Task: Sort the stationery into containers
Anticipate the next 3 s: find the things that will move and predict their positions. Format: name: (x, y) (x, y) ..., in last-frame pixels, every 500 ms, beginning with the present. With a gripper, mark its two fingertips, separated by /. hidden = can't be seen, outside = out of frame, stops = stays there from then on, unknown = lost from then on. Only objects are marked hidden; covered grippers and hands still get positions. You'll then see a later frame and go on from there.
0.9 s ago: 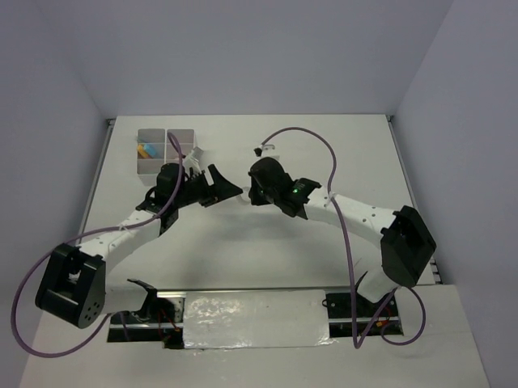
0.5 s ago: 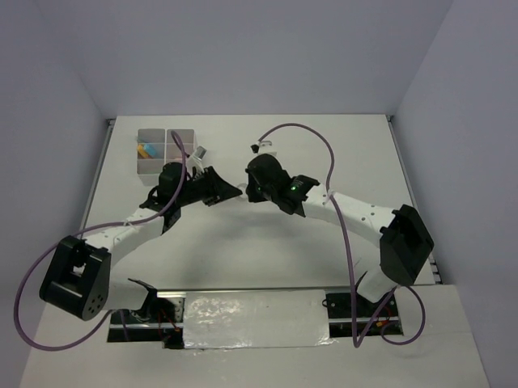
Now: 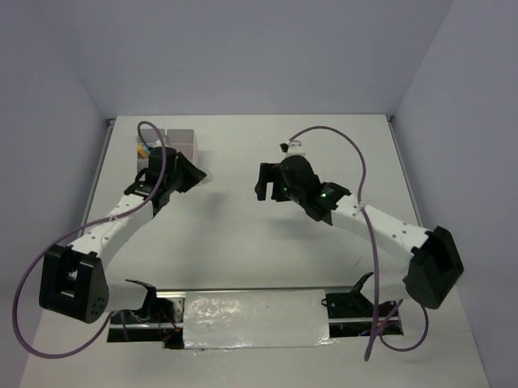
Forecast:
robot's left gripper: (199, 177)/(204, 174) (169, 166)/(172, 161) (171, 171)/(174, 165) (173, 177)/(181, 159) (162, 164)/(187, 150) (148, 184)/(178, 179) (120, 200)/(151, 193)
robot's right gripper: (256, 188)/(281, 187) (266, 183)/(292, 181) (265, 185)/(291, 182) (262, 190)/(288, 185) (297, 175)/(327, 171) (347, 183)/(380, 183) (353, 192)/(384, 194)

